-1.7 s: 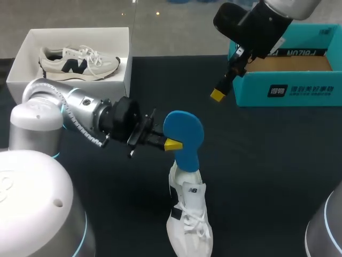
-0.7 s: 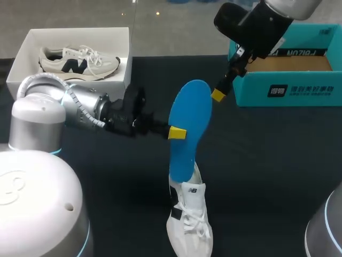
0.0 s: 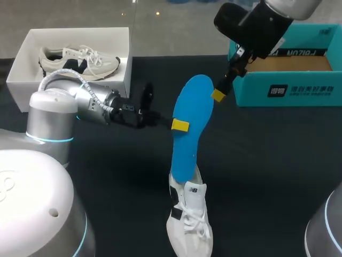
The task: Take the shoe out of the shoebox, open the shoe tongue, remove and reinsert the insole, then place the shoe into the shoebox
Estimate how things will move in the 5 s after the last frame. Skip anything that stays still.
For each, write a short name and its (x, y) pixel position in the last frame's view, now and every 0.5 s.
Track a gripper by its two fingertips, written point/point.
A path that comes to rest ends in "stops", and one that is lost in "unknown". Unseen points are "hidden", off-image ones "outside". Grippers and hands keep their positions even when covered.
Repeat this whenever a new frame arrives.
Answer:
black and blue insole: (190, 125) (188, 120) (186, 115) (189, 111) (192, 107) (194, 103) (194, 99) (193, 97) (183, 98) (183, 98) (183, 106)
robot's left gripper: (189, 127)/(188, 127) (187, 119)/(187, 119) (186, 113)/(186, 112) (193, 101)/(193, 100) (194, 101)/(194, 100) (194, 101)/(194, 100) (194, 101)/(194, 100) (191, 96)/(191, 96) (182, 103)/(181, 104) (181, 104)/(181, 105) (182, 114)/(181, 116)
robot's right gripper: (216, 99)/(229, 80) (216, 99)/(229, 80) (216, 99)/(229, 80) (216, 99)/(229, 80) (214, 96)/(228, 78) (207, 93)/(222, 76) stops

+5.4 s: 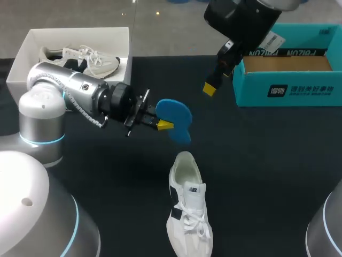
black and blue insole: (176, 119) (176, 120) (174, 122) (169, 125) (170, 121) (176, 114) stops
robot's left gripper: (175, 122)/(174, 124) (175, 124)/(174, 126) (176, 123)/(175, 125) (168, 119)/(167, 122) (172, 118)/(172, 120) (175, 106)/(175, 108) stops
robot's right gripper: (209, 93)/(224, 76) (209, 93)/(224, 76) (209, 93)/(224, 76) (209, 93)/(224, 76) (209, 93)/(224, 76) (209, 93)/(224, 76) (209, 93)/(224, 76) (209, 93)/(224, 76) (209, 93)/(224, 76) (203, 93)/(218, 83) (195, 96)/(210, 93)

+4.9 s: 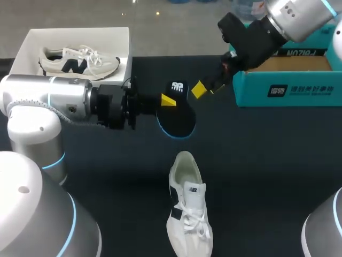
robot's left gripper: (175, 105)/(175, 107) (175, 105)/(175, 107) (176, 105)/(175, 107) (176, 105)/(175, 107) (176, 105)/(175, 107) (176, 105)/(175, 107) (175, 105)/(175, 107) (174, 105)/(174, 107) (174, 103)/(174, 110) (175, 91)/(173, 120) (170, 92)/(163, 123)
robot's right gripper: (195, 95)/(209, 91) (196, 100)/(209, 101) (194, 105)/(203, 107) (185, 99)/(192, 103) (180, 102)/(185, 105) (182, 105)/(183, 105) (182, 105)/(182, 105) (180, 105)/(180, 105) (178, 105)/(178, 105) (177, 105)/(178, 105) (182, 106)/(182, 106)

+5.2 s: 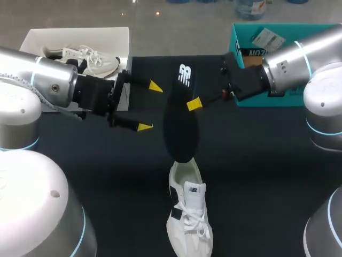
black and blue insole: (182, 115) (189, 114) (189, 114) (189, 114) (189, 114) (189, 114) (189, 114) (184, 118) (179, 126) (176, 134) (173, 141)
robot's left gripper: (162, 92)/(154, 124) (148, 93)/(138, 125) (140, 86)/(135, 119) (140, 86)/(136, 120) (141, 92)/(134, 124) (129, 112)/(118, 143) (110, 133)/(100, 164) stops
robot's right gripper: (188, 108)/(188, 108) (196, 107)/(196, 107) (196, 107)/(196, 107) (196, 107)/(196, 107) (196, 107)/(196, 107) (196, 107)/(196, 107) (196, 107)/(196, 107) (194, 112)/(194, 112) (182, 120)/(182, 120) (179, 130)/(179, 130) (179, 136)/(179, 136)

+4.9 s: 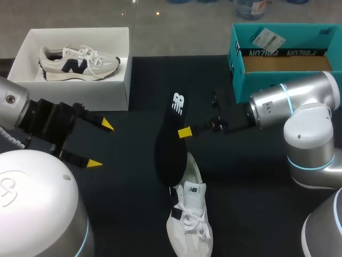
black and blue insole: (173, 141) (174, 141) (179, 135) (184, 140) (187, 141) (189, 137) (188, 137) (186, 144) (185, 154) (185, 163) (185, 170)
robot's right gripper: (179, 135)/(179, 135) (180, 136)/(180, 136) (187, 127)/(187, 127) (191, 138)/(191, 138) (194, 138)/(194, 138) (196, 131)/(196, 131) (195, 134)/(195, 133) (193, 142)/(193, 142) (192, 156)/(192, 156) (192, 167)/(192, 166) (190, 176)/(190, 176)

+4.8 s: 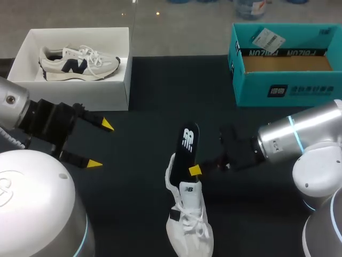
black and blue insole: (185, 169) (185, 171) (186, 171) (185, 178) (185, 183) (185, 185) (185, 190) (185, 193) (185, 196) (187, 204) (188, 206)
robot's right gripper: (191, 173)/(191, 173) (190, 174)/(191, 173) (189, 162)/(192, 160) (190, 162)/(190, 162) (186, 174)/(187, 173) (189, 162)/(191, 160) (188, 170)/(188, 170) (187, 176)/(190, 174) (185, 166)/(187, 165) (183, 177)/(184, 177) (183, 179)/(186, 178)

